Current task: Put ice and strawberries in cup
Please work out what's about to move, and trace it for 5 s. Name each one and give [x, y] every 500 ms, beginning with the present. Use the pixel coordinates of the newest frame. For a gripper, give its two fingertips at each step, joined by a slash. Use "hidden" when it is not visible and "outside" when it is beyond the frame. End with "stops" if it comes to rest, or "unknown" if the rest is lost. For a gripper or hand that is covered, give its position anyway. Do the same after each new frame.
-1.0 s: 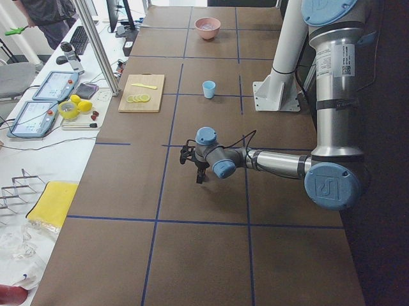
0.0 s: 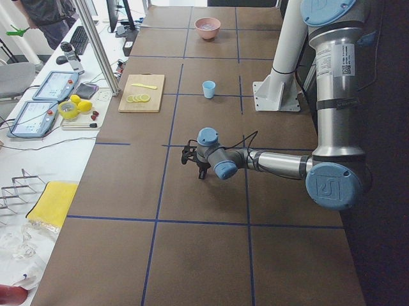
small red strawberry: [202, 178] [205, 162] [209, 147] [212, 131] [211, 111] [210, 90] [210, 82] [210, 76] [210, 78] [210, 80] hidden
robot's left gripper: [202, 179]/[204, 173] [202, 172]/[204, 166] [206, 153]/[207, 147] [212, 134]/[213, 129] [211, 114]/[212, 109] [211, 94]/[211, 90] [209, 82]/[209, 78] [210, 79]/[210, 75] [210, 82]/[210, 78] [210, 83]/[209, 75] [210, 85]/[210, 75]

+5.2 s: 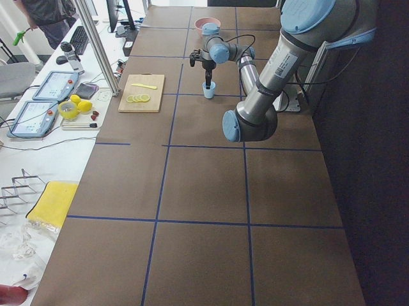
robot's left gripper: [209, 89]/[209, 79] [200, 109]/[204, 98] [181, 142]/[191, 129] [171, 187]/[183, 169] [181, 217]/[189, 194] [183, 225]/[191, 202] [184, 228]/[192, 205] [191, 233]/[198, 209] [194, 235]/[200, 211] stops

